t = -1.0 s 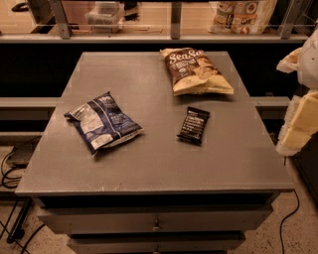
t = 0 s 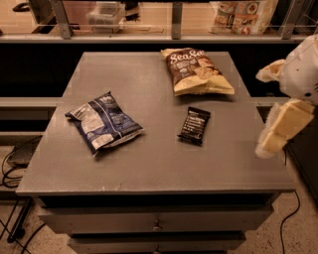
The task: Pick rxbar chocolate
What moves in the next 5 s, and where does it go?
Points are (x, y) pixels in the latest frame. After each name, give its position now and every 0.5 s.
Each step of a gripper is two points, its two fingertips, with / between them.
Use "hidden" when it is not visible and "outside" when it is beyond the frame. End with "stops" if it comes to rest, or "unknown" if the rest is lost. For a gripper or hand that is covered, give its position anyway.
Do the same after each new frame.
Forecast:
black chocolate rxbar: (194, 126) (194, 126) (194, 126) (194, 126) (194, 126) (194, 126) (193, 128) (193, 128) (194, 128) (195, 123) (206, 90)
robot gripper: (258, 76)/(261, 153) (236, 84)/(238, 155) (223, 89)/(224, 158) (206, 92)/(202, 156) (199, 91)/(191, 152) (197, 95)/(188, 151) (192, 110)/(185, 151) (192, 111)/(187, 148) (190, 115)/(187, 142) (192, 110)/(189, 137) (201, 75)/(201, 106)

